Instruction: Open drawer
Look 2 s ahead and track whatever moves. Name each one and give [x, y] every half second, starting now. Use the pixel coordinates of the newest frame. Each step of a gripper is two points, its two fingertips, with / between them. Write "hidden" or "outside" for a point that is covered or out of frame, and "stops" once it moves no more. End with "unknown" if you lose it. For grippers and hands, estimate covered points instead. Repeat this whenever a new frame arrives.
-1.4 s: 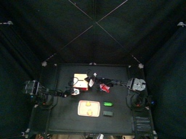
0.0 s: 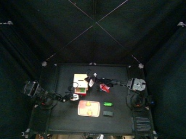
wooden drawer with red front: [81, 89] [81, 91] [82, 91] [82, 92] [83, 94]
robot's left gripper: [80, 97]/[83, 97] [80, 99]/[83, 99] [82, 99]/[84, 99] [82, 100]/[85, 100] [82, 103]/[86, 104]

